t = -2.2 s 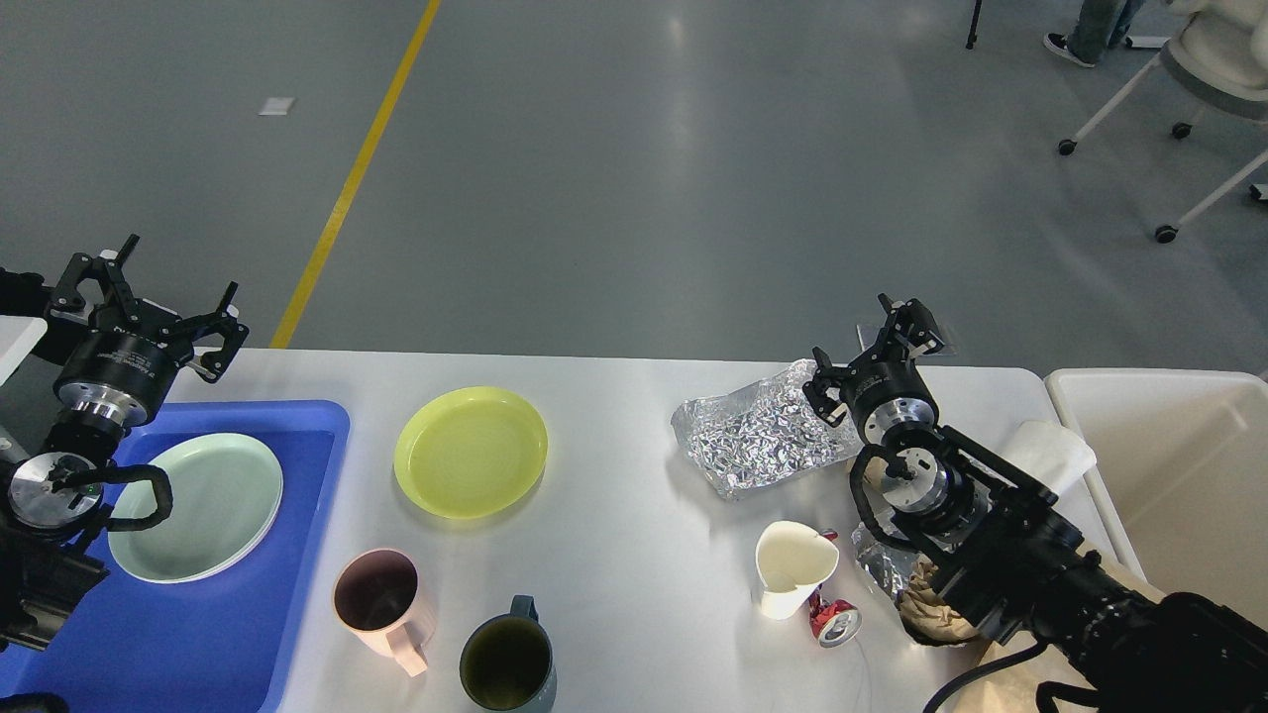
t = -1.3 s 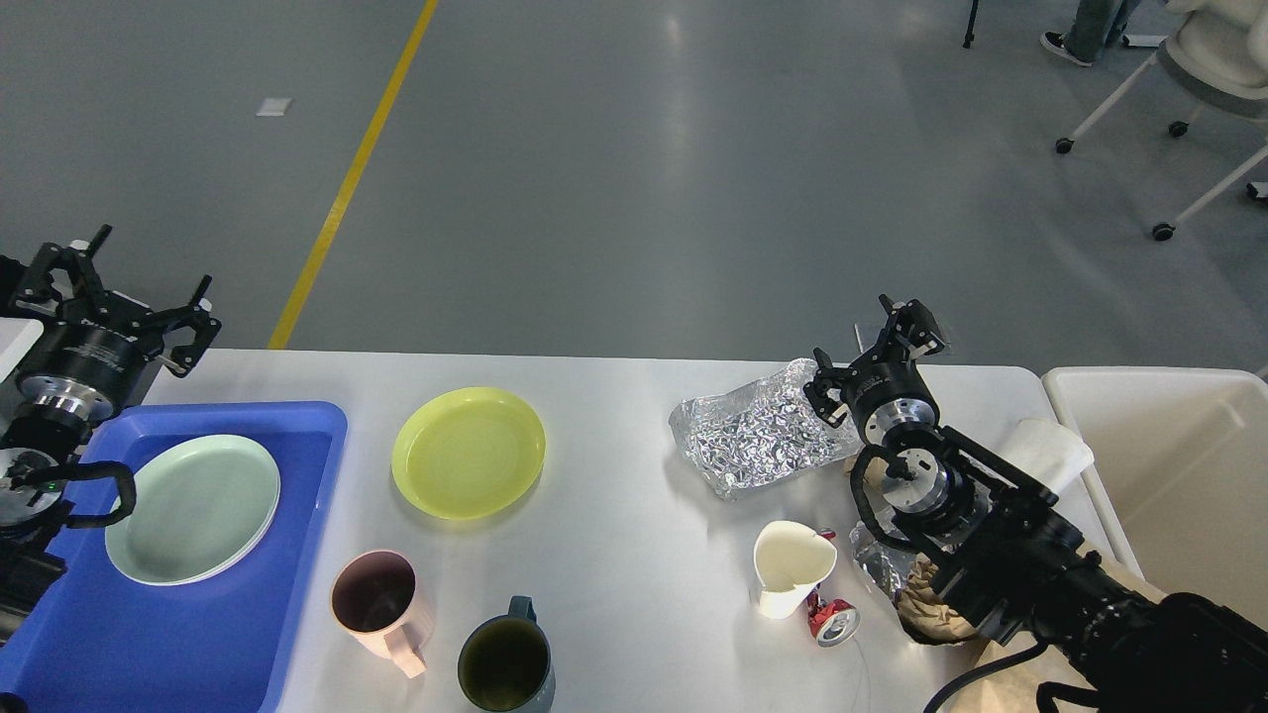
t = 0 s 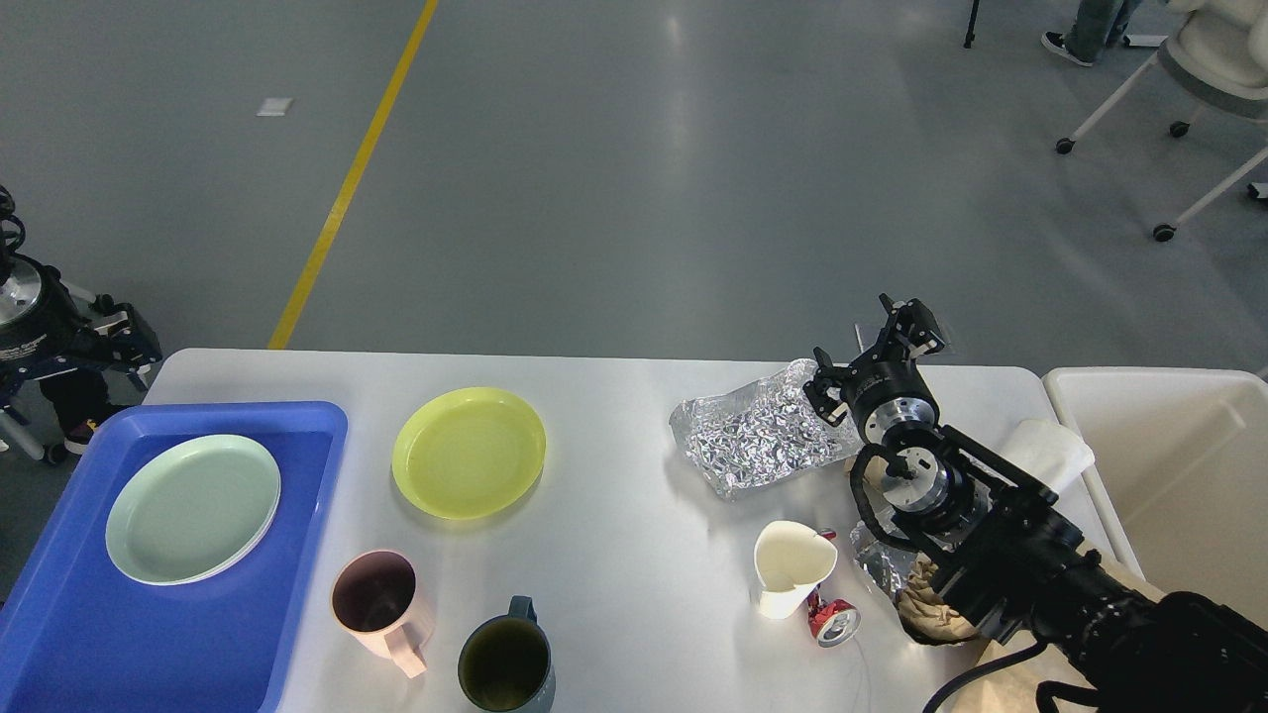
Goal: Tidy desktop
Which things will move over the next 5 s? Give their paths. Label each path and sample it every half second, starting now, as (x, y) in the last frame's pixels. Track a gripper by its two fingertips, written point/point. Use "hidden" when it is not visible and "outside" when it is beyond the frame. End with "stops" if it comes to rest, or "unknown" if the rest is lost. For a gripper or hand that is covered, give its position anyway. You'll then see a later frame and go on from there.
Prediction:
pink mug: (384, 606) (384, 606) (384, 606) (384, 606) (379, 609) (368, 618) (348, 595) (282, 500) (203, 496) (126, 582) (64, 650)
robot's left gripper: (139, 374)/(33, 403) (269, 440)/(167, 446) (366, 553)/(273, 555) (362, 580)/(273, 579) (337, 604)/(295, 604) (333, 622)/(314, 622) (341, 614)/(341, 614) (278, 506)/(278, 506) (105, 550)/(105, 550) outside (3, 682)/(0, 683)

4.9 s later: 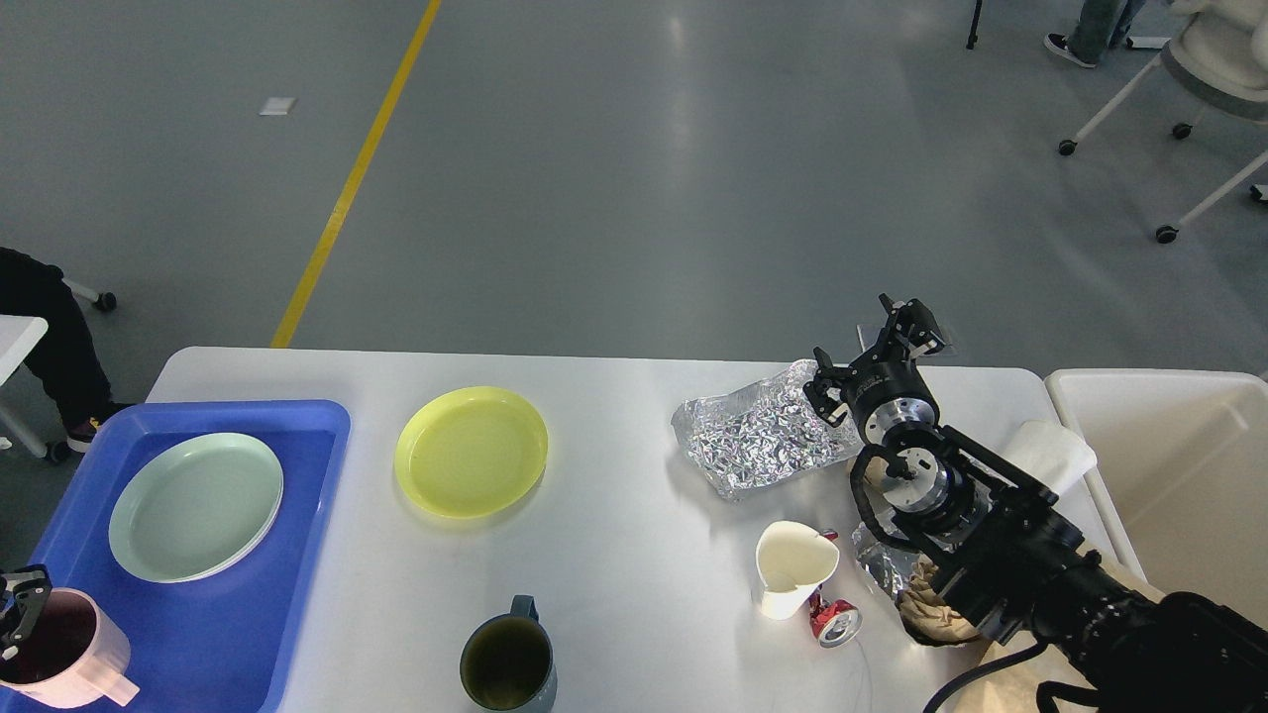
robot's left gripper: (2, 675)/(2, 675) (27, 660)/outside (47, 621)/outside (118, 459)/(8, 490) (339, 348)/(240, 347) (519, 466)/(433, 448) (541, 568)/(458, 551) (533, 622)/(449, 606) (517, 653)/(433, 637) (507, 651)/(455, 643) (496, 652)/(480, 650)

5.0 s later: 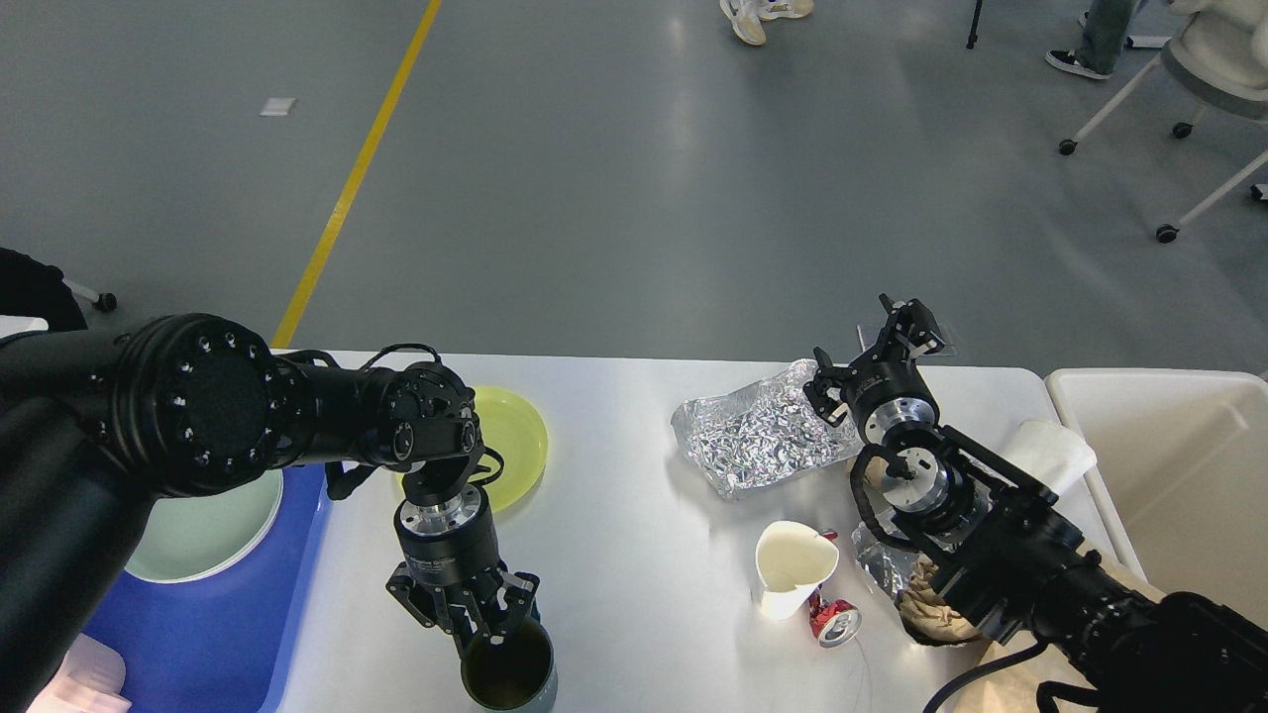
dark teal mug: (509, 662) (518, 609) (464, 481) (313, 523) (207, 592) (226, 620) (220, 636) stops
robot's left gripper: (494, 651)/(482, 650) (496, 613)/(496, 613) (439, 463)/(439, 463) (250, 526)/(250, 526) (161, 607)/(161, 607) (197, 625)/(165, 637) (223, 613)/(124, 646) (222, 458)/(123, 489) (362, 406)/(276, 410) (433, 438)/(359, 447) (438, 465)/(369, 486)

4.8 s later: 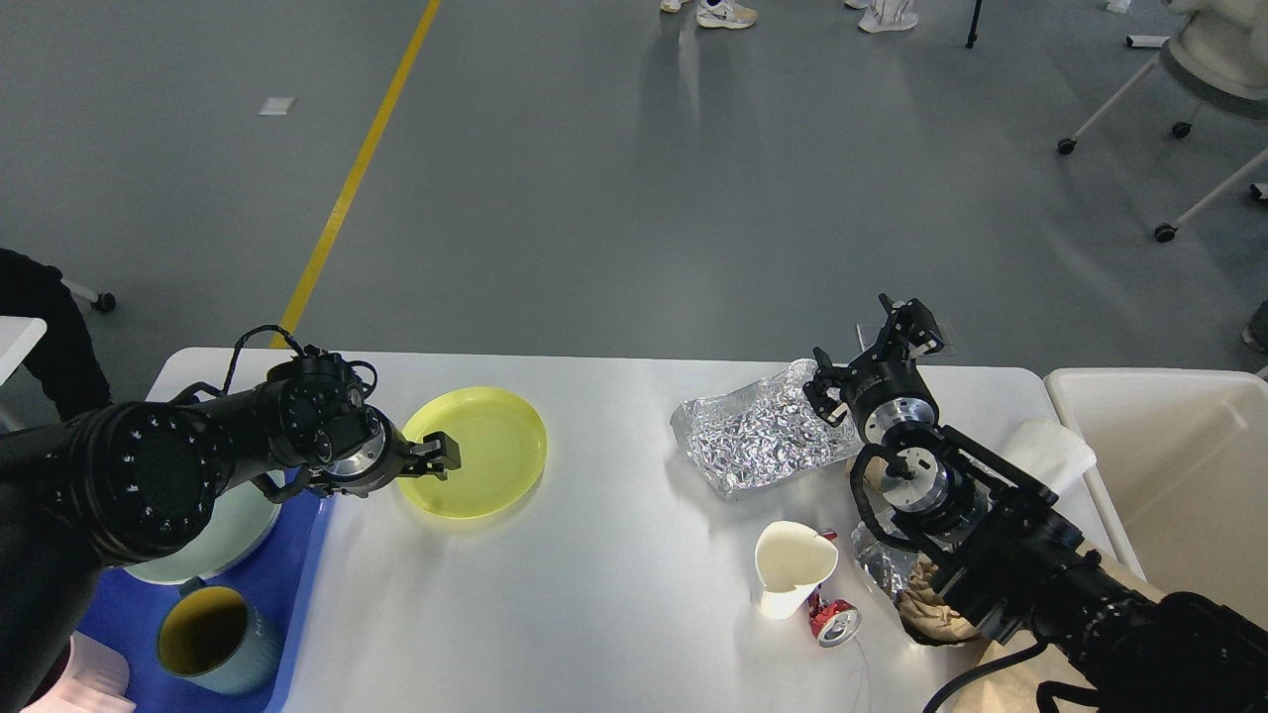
yellow plate: (472, 454) (472, 454) (472, 454) (485, 481) (498, 509) (489, 501) (451, 413) (341, 430) (231, 447) (198, 465) (183, 474)
robot's left gripper: (436, 468)/(364, 485) (439, 476)/(383, 497) (432, 497)/(397, 510) (426, 533)/(412, 538) (422, 538)/(422, 538) (411, 515)/(411, 515) (377, 375)/(377, 375) (226, 336)/(226, 336) (122, 475)/(122, 475) (87, 525)/(87, 525) (70, 528)/(70, 528)

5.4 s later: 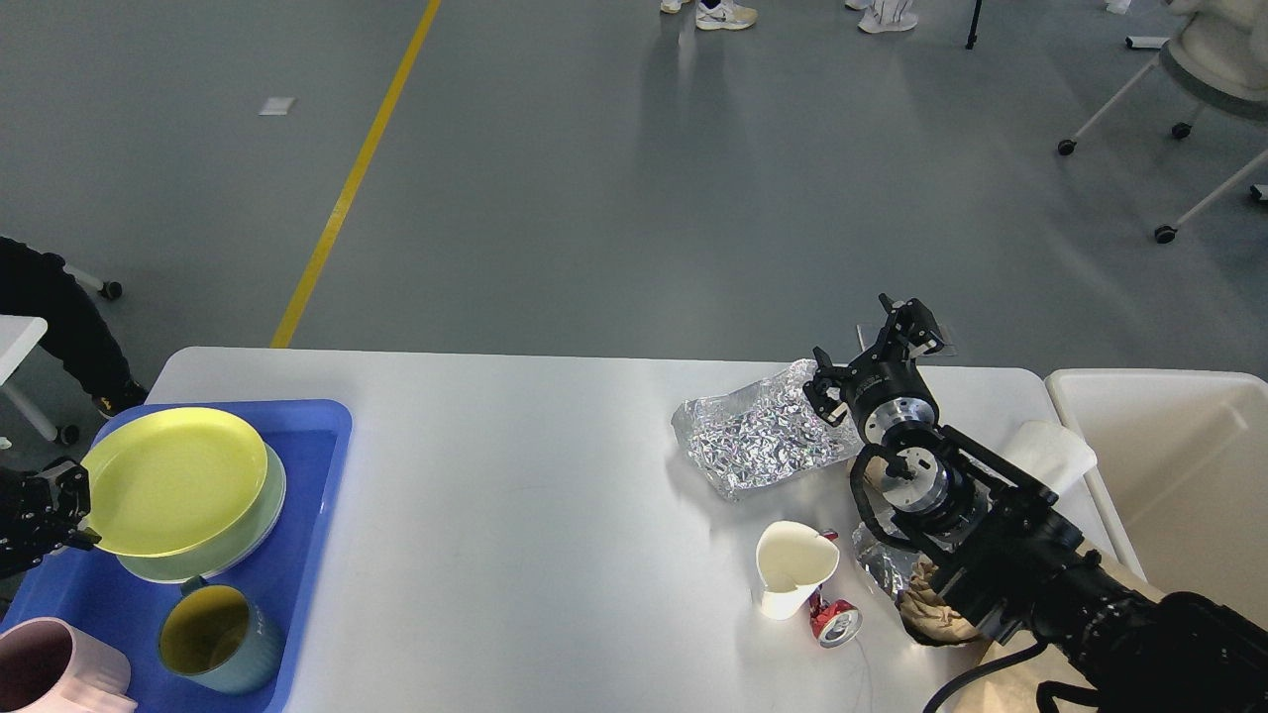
yellow plate: (172, 481) (194, 501) stops
robot's left gripper: (92, 532)/(84, 540) (89, 461)/(30, 533) (95, 394)/(79, 472) (38, 329)/(109, 388) outside/(70, 347) outside/(73, 327) outside/(107, 209) (156, 242)/(244, 279) (175, 276)/(261, 310) stops

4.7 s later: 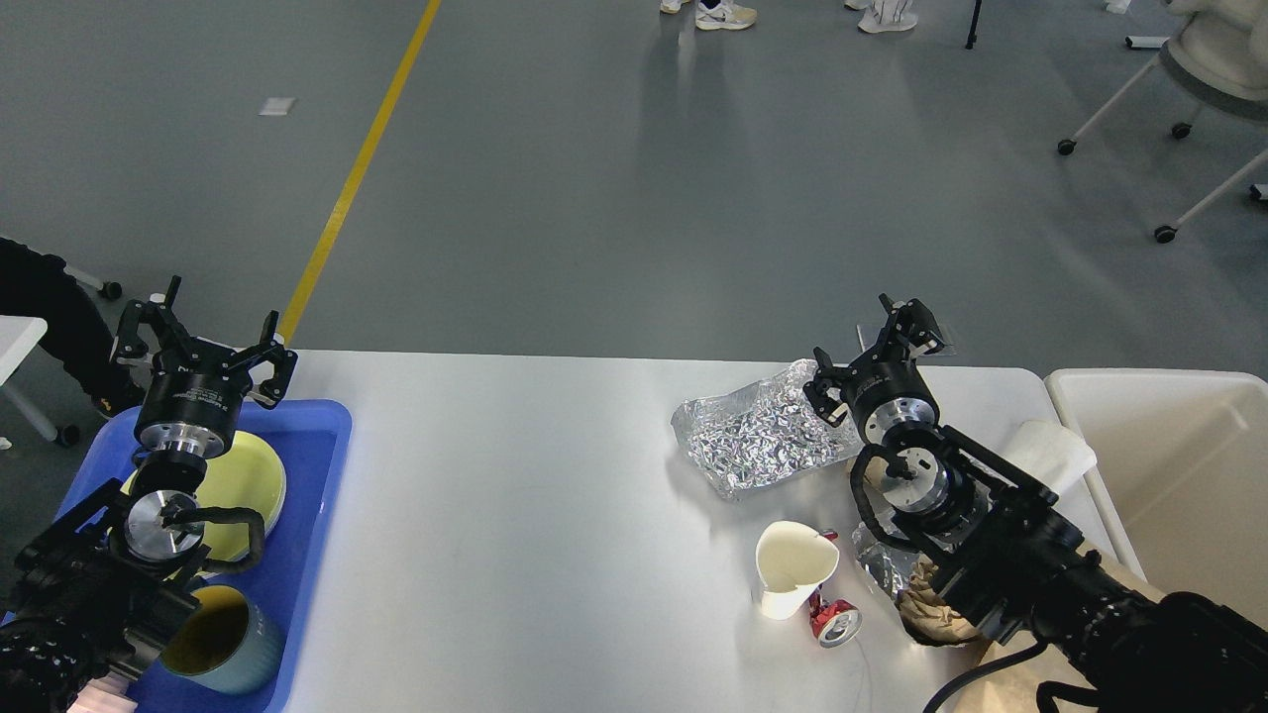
robot's right gripper: (879, 297)/(820, 347) (877, 298)/(818, 347) (969, 227)/(904, 279) (1030, 209)/(961, 262) (1061, 222)/(992, 276) (945, 179)/(921, 250) (831, 277)/(887, 322) (842, 347)/(920, 369) (820, 407)/(914, 420) (838, 548)/(924, 565) (812, 567)/(894, 588)

